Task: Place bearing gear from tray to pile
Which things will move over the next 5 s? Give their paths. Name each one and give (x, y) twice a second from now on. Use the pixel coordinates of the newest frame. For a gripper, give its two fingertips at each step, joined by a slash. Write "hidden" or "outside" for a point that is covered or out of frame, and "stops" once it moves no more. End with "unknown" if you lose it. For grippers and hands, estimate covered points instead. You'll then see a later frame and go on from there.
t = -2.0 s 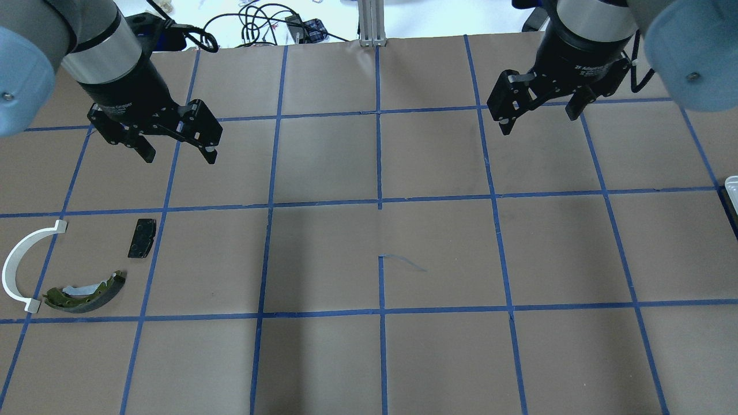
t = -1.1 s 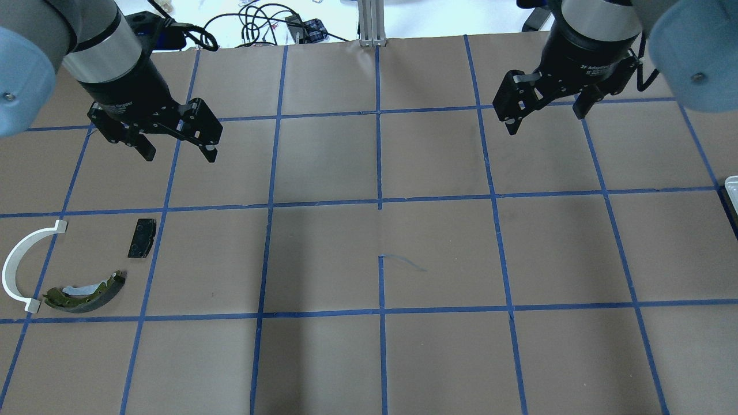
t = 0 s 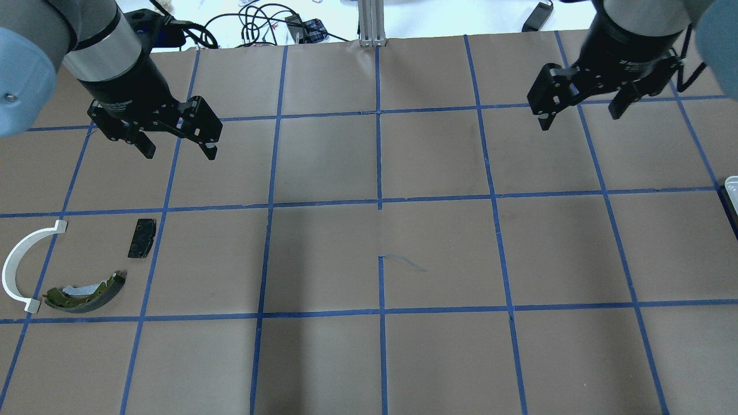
robot's right gripper: (549, 124)/(616, 112) (697, 117)/outside outside outside outside outside outside outside outside outside outside

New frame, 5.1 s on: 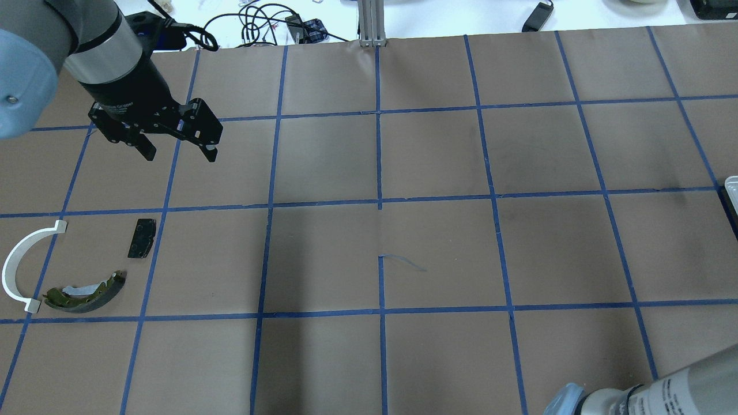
small black bearing gear: hidden (593, 152) (467, 176) (385, 200) (355, 214) (346, 218) stops
robot's left gripper: (158, 157)/(214, 158) (158, 157)/(214, 159) (158, 157)/(214, 159) (160, 158)/(215, 159) (152, 158)/(208, 159) (132, 160)/(189, 162) (183, 160)/(235, 160) (277, 171)/(323, 169) (319, 196)/(361, 196) (323, 215)/(359, 215) (329, 218)/(355, 219)
robot's right gripper: outside (615, 141)/(622, 139) (468, 167)/(474, 166) (392, 197)/(398, 196) (363, 207)/(369, 207) (370, 194)/(400, 193) (516, 138)/(564, 136) (692, 146)/outside outside outside outside

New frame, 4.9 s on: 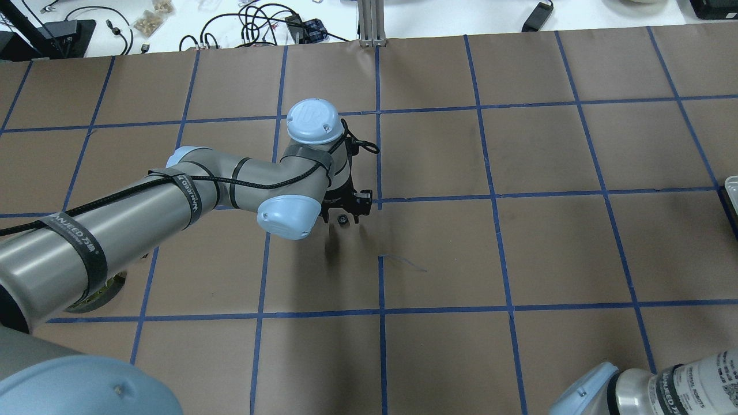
small black bearing gear: (343, 219) (343, 219) (335, 213) (299, 196) (221, 175) (162, 171) (135, 199) (107, 226) (103, 242) (108, 245) (108, 246)
small black bearing gear: hidden hidden hidden hidden hidden hidden hidden (504, 158) hidden (355, 242) (355, 242)
robot's left gripper: (329, 218)/(355, 219) (332, 218)/(352, 219) (334, 217)/(344, 217) (301, 192)/(312, 191) (203, 161)/(214, 162) (108, 177)/(118, 178) (86, 213)/(95, 214) (93, 233)/(102, 235) (99, 241)/(109, 242) (88, 234)/(113, 238) (66, 202)/(102, 209)
robot's right gripper: outside outside outside outside outside outside (663, 149)/(671, 142) (501, 157)/(512, 153) (391, 217)/(401, 214) (363, 235)/(381, 230) (388, 185)/(430, 174)

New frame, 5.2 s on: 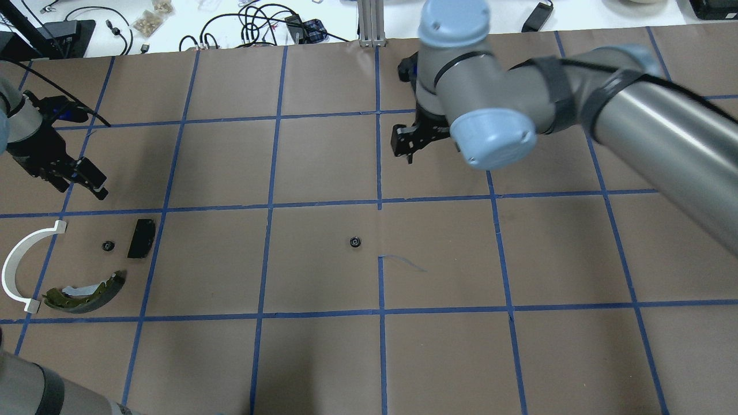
small black bearing gear: (355, 242) (355, 242) (355, 242) (355, 242) (355, 242) (355, 242) (355, 242) (355, 242) (355, 242) (340, 235) (280, 207)
robot's left gripper: (68, 188)/(104, 195) (121, 164)/(160, 171) (201, 164)/(242, 166) (262, 190)/(305, 192) (309, 215)/(351, 216) (324, 228)/(365, 226) (334, 237)/(371, 235) (339, 242)/(368, 240) (341, 244)/(366, 242) (347, 245)/(359, 244) (335, 226)/(345, 225)
robot's right gripper: (421, 159)/(466, 147) (464, 123)/(522, 112) (485, 120)/(546, 112) (508, 119)/(573, 113) (516, 120)/(582, 114) stops

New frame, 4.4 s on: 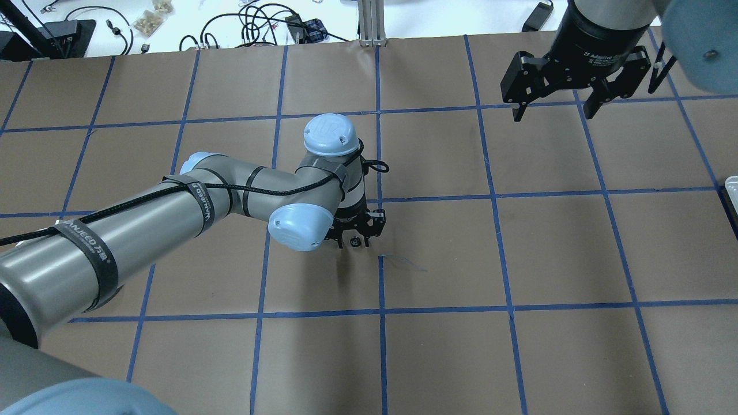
small black bearing gear: (355, 242) (295, 214) (235, 186) (170, 171) (100, 187) (88, 201) (87, 228) (87, 236) (91, 243) (97, 247) (97, 247)
robot's left gripper: (343, 245)/(363, 243) (343, 236)/(353, 235) (281, 188)/(292, 187) (158, 170)/(169, 170) (93, 189)/(104, 189) (83, 206)/(93, 206) (84, 227)/(93, 228) (85, 239)/(94, 240) (86, 242)/(96, 243) (80, 239)/(100, 241) (50, 206)/(88, 211)

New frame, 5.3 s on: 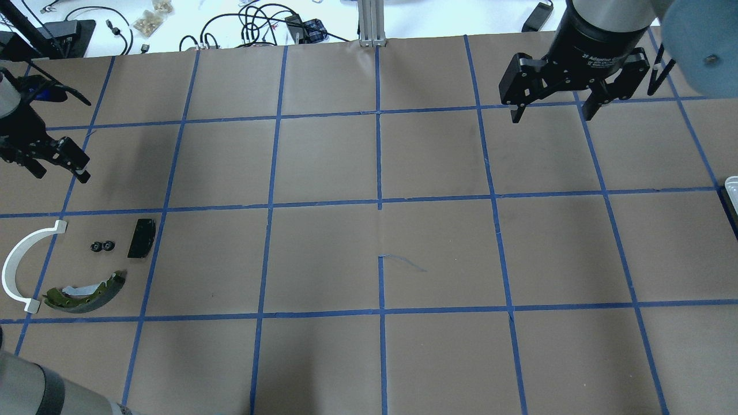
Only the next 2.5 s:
robot's left gripper: (44, 175)/(85, 180) (63, 143)/(108, 148) (115, 124)/(163, 128) (154, 137)/(209, 142) (159, 176)/(216, 183) (156, 189)/(214, 195)

